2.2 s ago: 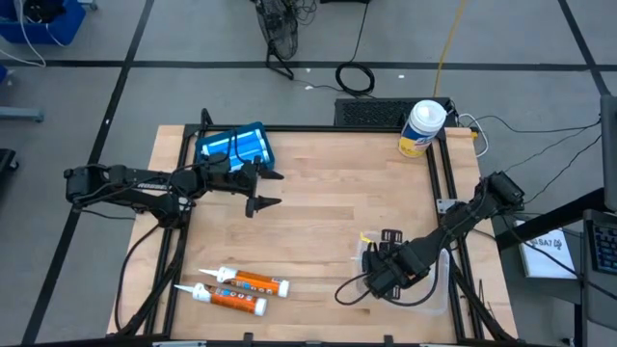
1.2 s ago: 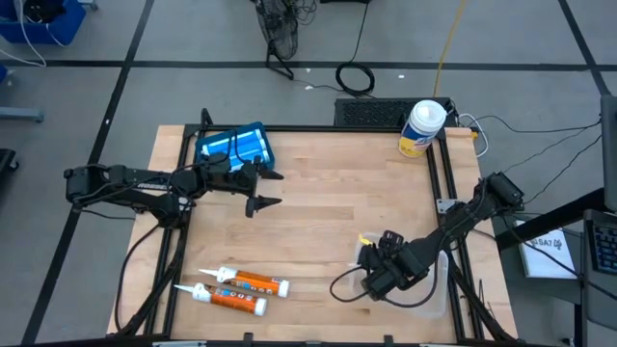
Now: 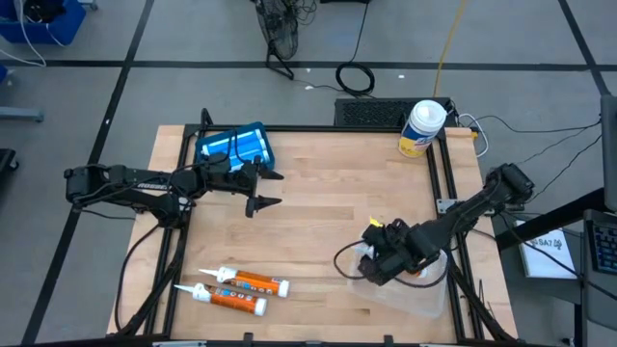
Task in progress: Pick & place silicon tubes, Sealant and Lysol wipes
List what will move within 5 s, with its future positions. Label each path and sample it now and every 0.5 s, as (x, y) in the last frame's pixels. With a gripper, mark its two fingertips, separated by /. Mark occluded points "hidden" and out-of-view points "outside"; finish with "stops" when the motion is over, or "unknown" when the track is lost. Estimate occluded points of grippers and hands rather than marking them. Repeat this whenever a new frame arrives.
orange sealant tube: (390, 260) (389, 262) (389, 276) stops
robot's left gripper: (285, 178)/(283, 200) (285, 178)/(283, 200) (285, 178)/(283, 200) (285, 178)/(283, 200) (285, 178)/(283, 200) (285, 178)/(283, 200) (285, 178)/(283, 200) (285, 178)/(283, 200) (285, 178)/(283, 200) (285, 178)/(284, 197) (282, 198)/(281, 218)
robot's right gripper: (363, 256)/(377, 239) (350, 285)/(355, 260) (362, 295)/(363, 285) (359, 299)/(359, 299) (352, 280)/(352, 280) (325, 277)/(325, 277) (339, 254)/(339, 254) (357, 209)/(357, 209) (361, 202)/(361, 202) (371, 201)/(371, 201) (369, 204)/(369, 204)

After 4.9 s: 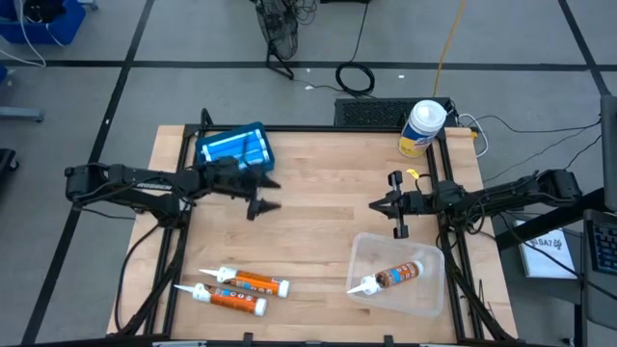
orange sealant tube: (224, 298) (224, 298) (223, 300) (218, 306) (213, 307) (214, 300) (220, 301) (244, 306) (286, 275) (301, 216) (296, 193)
orange sealant tube: (247, 280) (247, 280) (247, 280) (247, 280) (247, 280) (248, 278) (249, 276) (250, 267) (251, 252) (252, 240) (254, 231)
robot's left gripper: (283, 187)/(283, 206) (281, 249)/(275, 276) (257, 297)/(255, 323) (233, 297)/(234, 322) (216, 292)/(219, 316) (209, 285)/(212, 309) (221, 286)/(222, 305) (246, 303)/(245, 319) (296, 263)/(293, 279) (301, 201)/(303, 215) (293, 178)/(295, 191)
robot's right gripper: (369, 204)/(369, 204) (369, 204)/(369, 204) (369, 204)/(369, 204) (368, 204)/(368, 204) (367, 205)/(367, 205) (367, 205)/(367, 205) (367, 205)/(367, 205) (367, 205)/(367, 205) (368, 204)/(368, 204) (368, 202)/(368, 202) (338, 200)/(339, 196)

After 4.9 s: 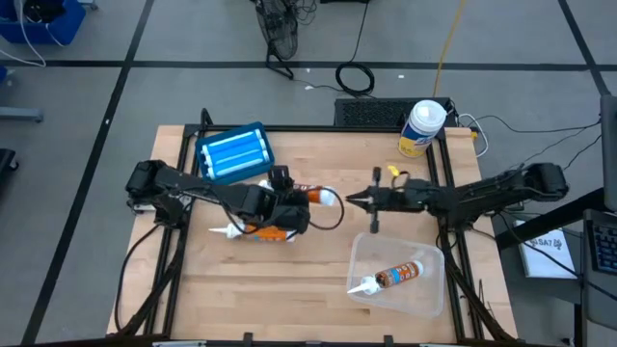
orange sealant tube: (297, 193) (293, 193) (294, 194) (294, 195) (297, 195) (307, 208) (329, 229) (359, 239) (376, 244) (384, 248) (413, 255)
orange sealant tube: (254, 232) (255, 225) (255, 220) (255, 215) (255, 214) (254, 217) (254, 219) (254, 216) (255, 211) (254, 213) (254, 217)
robot's left gripper: (294, 180)/(296, 194) (289, 180)/(291, 194) (290, 182)/(292, 196) (290, 185)/(292, 198) (290, 184)/(293, 201) (284, 192)/(288, 217) stops
robot's right gripper: (345, 197)/(345, 197) (327, 206)/(329, 185) (314, 206)/(316, 183) (312, 205)/(314, 184) (312, 204)/(313, 189) (319, 213)/(320, 197) (359, 238)/(359, 219) (373, 258)/(372, 237) (384, 257)/(383, 236) (389, 260)/(386, 238) (424, 266)/(416, 246)

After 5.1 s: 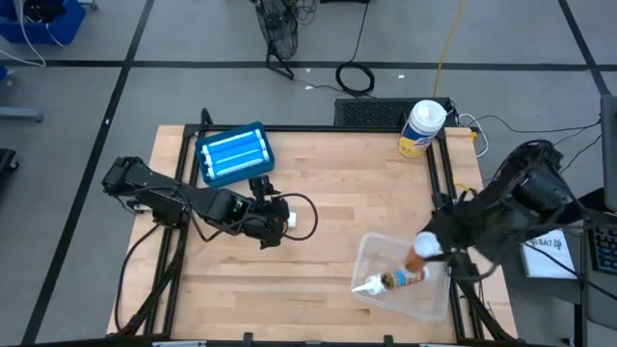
orange sealant tube: (392, 280) (393, 283) (394, 287) (397, 287) (400, 287) stops
orange sealant tube: (418, 254) (413, 255) (413, 260) (406, 264) (399, 268) stops
orange sealant tube: (254, 218) (254, 215) (254, 211) (254, 214) (254, 216) (254, 215) (254, 213) (254, 213) (254, 214) (260, 216) (268, 218)
clear plastic container: (401, 277) (402, 278) (404, 278) (408, 278) (413, 278) stops
robot's left gripper: (281, 191)/(286, 214) (281, 192)/(285, 214) (282, 192)/(286, 214) (283, 191)/(287, 214) (283, 191)/(288, 214) (283, 187)/(288, 209) (281, 186)/(288, 208) (263, 198)/(269, 217) (252, 206)/(254, 221) (242, 205)/(245, 220) (252, 217)/(256, 229)
robot's right gripper: (423, 261)/(417, 241) (412, 259)/(411, 242) (402, 259)/(401, 242) (383, 272)/(379, 257) (378, 285)/(372, 259) (378, 292)/(367, 267) (359, 271)/(351, 244) (349, 257)/(341, 231) (344, 249)/(337, 224) stops

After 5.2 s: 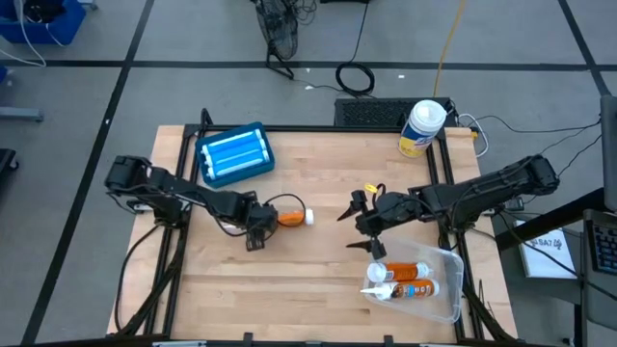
orange sealant tube: (271, 219) (280, 210) (276, 208) (276, 212) (275, 215) (275, 217) (283, 204) (311, 202) (348, 218) (369, 241) (377, 243)
robot's left gripper: (260, 217)/(262, 230) (266, 201)/(269, 215) (260, 201)/(264, 216) (259, 207)/(262, 222) (261, 211)/(263, 225) (260, 212)/(264, 238) (277, 200)/(279, 226) (252, 188)/(254, 213) (247, 184)/(249, 206) stops
robot's right gripper: (344, 245)/(336, 222) (321, 236)/(316, 212) (299, 222)/(298, 200) (290, 220)/(288, 199) (291, 214)/(290, 202) (292, 214)/(291, 202) (303, 202)/(303, 189) (330, 211)/(330, 197) (363, 228)/(366, 214) (382, 251)/(385, 236) (390, 254)/(392, 241)

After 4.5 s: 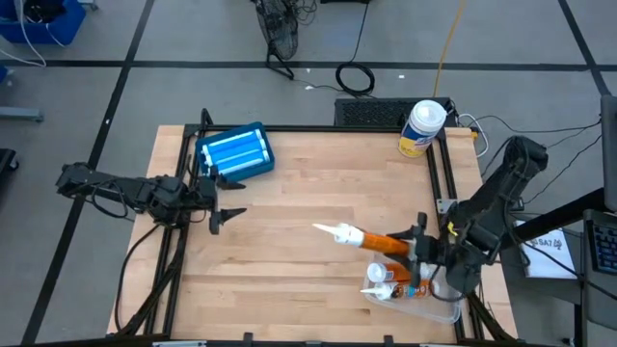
orange sealant tube: (398, 272) (398, 272) (391, 270) (387, 275) stops
orange sealant tube: (369, 241) (377, 243) (376, 246) (377, 257) (382, 261) (388, 257) stops
robot's left gripper: (248, 187)/(248, 208) (248, 186)/(248, 208) (247, 187)/(248, 208) (247, 187)/(248, 208) (247, 187)/(248, 208) (247, 187)/(248, 208) (244, 183)/(246, 204) (239, 183)/(242, 202) stops
robot's right gripper: (382, 251)/(385, 236) (390, 254)/(392, 241) (392, 260)/(394, 248) (392, 270)/(394, 244) (406, 284)/(395, 254) (397, 238)/(397, 204) (372, 219)/(373, 189) (382, 190)/(387, 164) (391, 187)/(398, 163) (386, 193)/(392, 170) (385, 195)/(391, 172)

